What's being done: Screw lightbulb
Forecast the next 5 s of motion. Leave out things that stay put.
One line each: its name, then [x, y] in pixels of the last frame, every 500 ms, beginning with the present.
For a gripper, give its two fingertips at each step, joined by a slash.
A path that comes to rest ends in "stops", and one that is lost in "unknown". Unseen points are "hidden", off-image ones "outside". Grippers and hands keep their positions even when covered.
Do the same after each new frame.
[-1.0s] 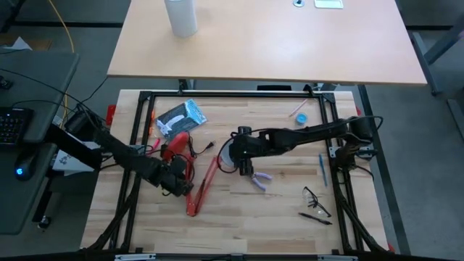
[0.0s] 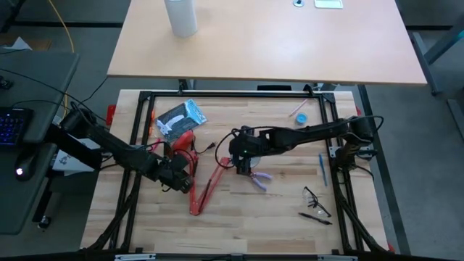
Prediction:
red desk lamp: [211, 170] [219, 170] [230, 168] [233, 168] [233, 168] [233, 168] [233, 168] [233, 168] [230, 168] [225, 166] [223, 165]
white lightbulb: hidden hidden hidden hidden [268, 138] [263, 151] [264, 154] [276, 150] [286, 153] [293, 167] [289, 181]
purple-handled pliers: [259, 180] [261, 182] [266, 186] [267, 186] [267, 186] [267, 186] [267, 186] [267, 186] [265, 186] [260, 185] [260, 186]
robot's left gripper: [189, 175]/[189, 175] [189, 171]/[189, 171] [186, 171]/[186, 171] [184, 170]/[184, 170] [188, 164]/[188, 164] [190, 161]/[190, 161] [191, 157]/[191, 157] [203, 160]/[203, 160] [192, 155]/[192, 155] [188, 152]/[188, 152] [188, 152]/[188, 152]
robot's right gripper: [231, 160]/[233, 147] [231, 152]/[230, 137] [248, 154]/[247, 140] [260, 150]/[262, 138] [263, 135]/[267, 126] [257, 159]/[259, 148] [252, 161]/[251, 150] [264, 149]/[260, 136] [285, 139]/[279, 127] [310, 146]/[301, 135] [321, 148]/[309, 130]

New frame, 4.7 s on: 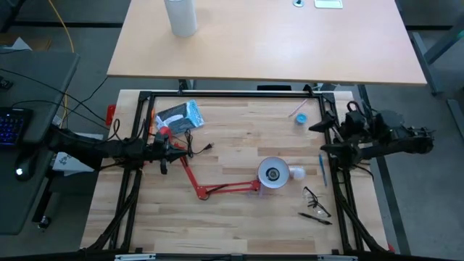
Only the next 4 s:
white lightbulb: [297, 173] [283, 186] [278, 188] stops
robot's right gripper: [318, 146]/[307, 129] [311, 151]/[301, 135] [287, 162]/[285, 146] stops

